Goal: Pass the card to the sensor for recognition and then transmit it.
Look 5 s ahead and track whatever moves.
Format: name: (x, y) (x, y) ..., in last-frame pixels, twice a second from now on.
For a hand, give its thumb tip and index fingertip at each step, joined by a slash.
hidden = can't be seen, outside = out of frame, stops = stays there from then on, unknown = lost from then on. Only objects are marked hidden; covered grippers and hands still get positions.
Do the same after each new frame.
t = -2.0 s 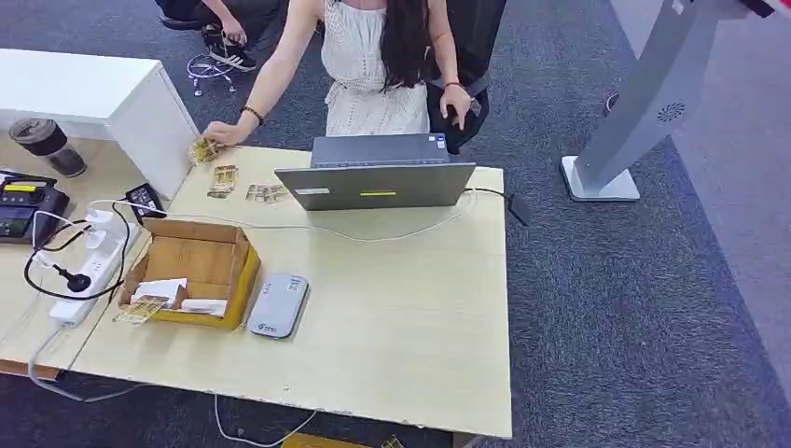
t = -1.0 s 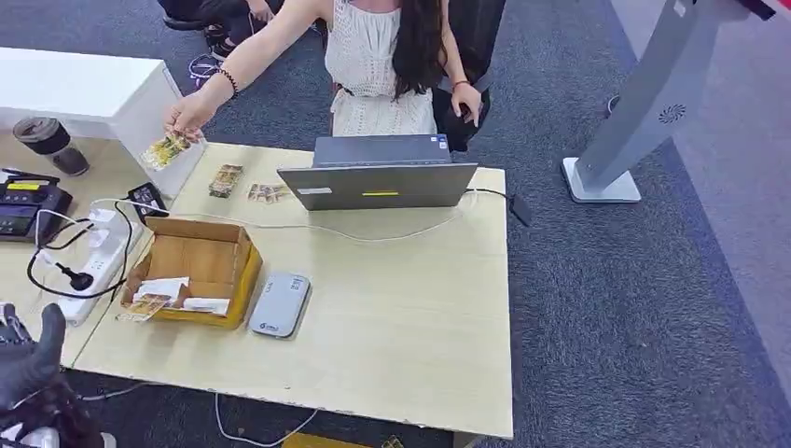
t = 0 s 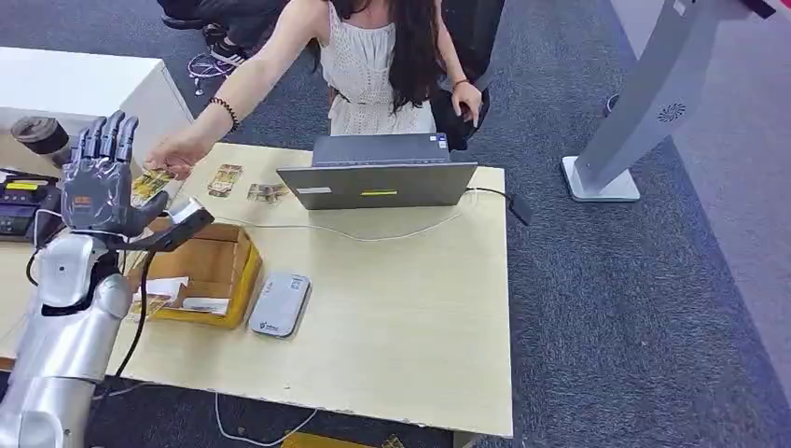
robot hand: (164, 196)/(132, 119) (163, 193)/(147, 142) (162, 190)/(161, 166) (173, 198)/(176, 180) (187, 209)/(190, 192) (201, 219)/(205, 203) (229, 235)/(234, 219) (261, 251)/(267, 236) (274, 262)/(280, 248) (276, 271)/(278, 256) (278, 281)/(282, 267)
human hand on the left: (158, 165)/(147, 167) (164, 169)/(154, 172) (171, 174)/(161, 176) (198, 179)/(187, 182) (231, 185)/(218, 188) (264, 191)/(250, 194) stops

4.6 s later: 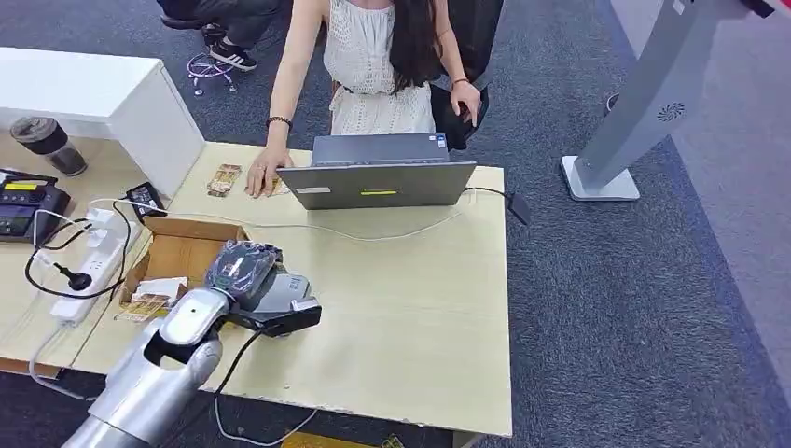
robot hand: (277, 272)/(278, 257) (279, 283)/(283, 270) (277, 286)/(283, 274) (262, 250)/(267, 238) (239, 193)/(242, 178) (213, 140)/(214, 124) (196, 115)/(198, 97) (196, 112)/(198, 94) (205, 129)/(207, 112) (217, 155)/(220, 137) (231, 178)/(232, 141)
human hand on the left: (269, 192)/(255, 196) (269, 192)/(255, 196) (269, 192)/(255, 196) (256, 178)/(242, 183) (233, 154)/(222, 161) (204, 124)/(197, 135) (188, 101)/(182, 114) (189, 98)/(182, 111) (196, 113)/(190, 126) (207, 131)/(203, 146) (223, 144)/(218, 156)

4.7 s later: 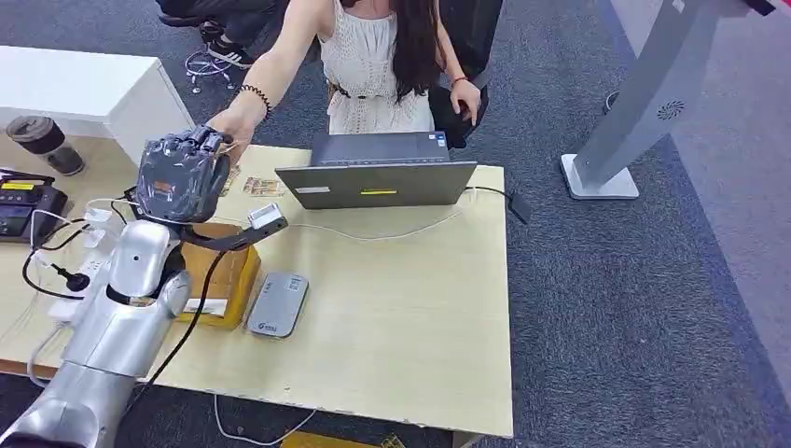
robot hand: (224, 160)/(226, 139) (237, 190)/(235, 143) (250, 220)/(245, 147) (250, 299)/(252, 233) (245, 343)/(251, 277) (233, 351)/(241, 281) (215, 339)/(218, 269) (206, 336)/(206, 265) (198, 336)/(197, 264) stops
human hand on the left: (210, 134)/(206, 149) (232, 151)/(226, 160) (255, 168)/(246, 172) (237, 173)/(220, 178) (231, 178)/(211, 185) stops
human hand on the right: (457, 113)/(473, 124) (457, 113)/(473, 123) (456, 113)/(472, 123) (457, 113)/(473, 123) (456, 113)/(473, 123) (456, 113)/(473, 123) (456, 113)/(473, 123) (456, 113)/(472, 123) (456, 114)/(471, 124) (443, 116)/(457, 126) (424, 119)/(436, 130)

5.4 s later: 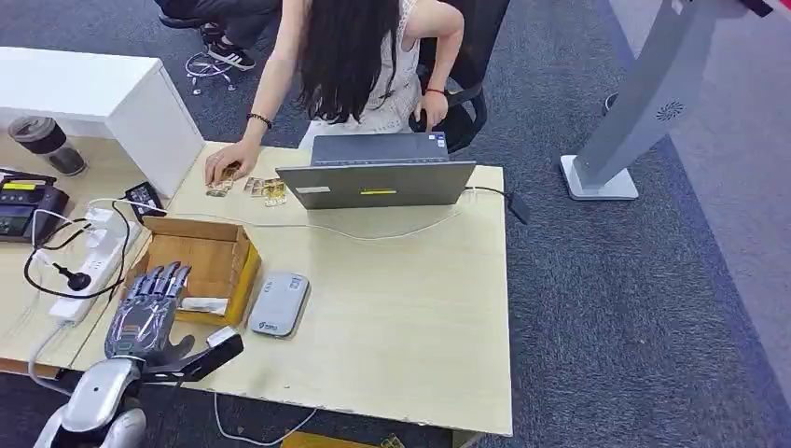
yellow printed card: hidden hidden hidden hidden hidden hidden hidden hidden (194, 301) (195, 297) (198, 281)
robot hand: (190, 338)/(188, 267) (193, 340)/(190, 270) (194, 339)/(192, 269) (196, 336)/(192, 266) (196, 332)/(192, 262) (196, 327)/(192, 258) (195, 319)/(194, 263) (194, 309)/(196, 275) (192, 303)/(192, 289) (192, 300)/(193, 286) (193, 282)/(193, 267)
human hand on the right: (417, 120)/(429, 130) (438, 118)/(450, 129) (455, 114)/(467, 124) stops

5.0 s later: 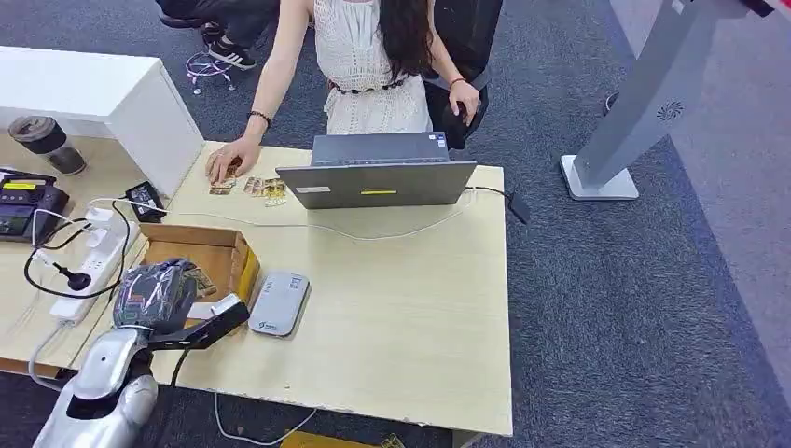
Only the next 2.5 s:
yellow printed card: (198, 281) (208, 251) (219, 163) (224, 126) stops
robot hand: (193, 282)/(193, 267) (200, 249)/(200, 234) (211, 161)/(205, 141) (220, 126)/(216, 104) (224, 126)/(220, 104) (227, 125)/(224, 104)
human hand on the left: (235, 174)/(219, 182) (231, 172)/(211, 178) (213, 139)/(210, 155) (231, 130)/(222, 146) (235, 129)/(224, 144) (237, 127)/(226, 142)

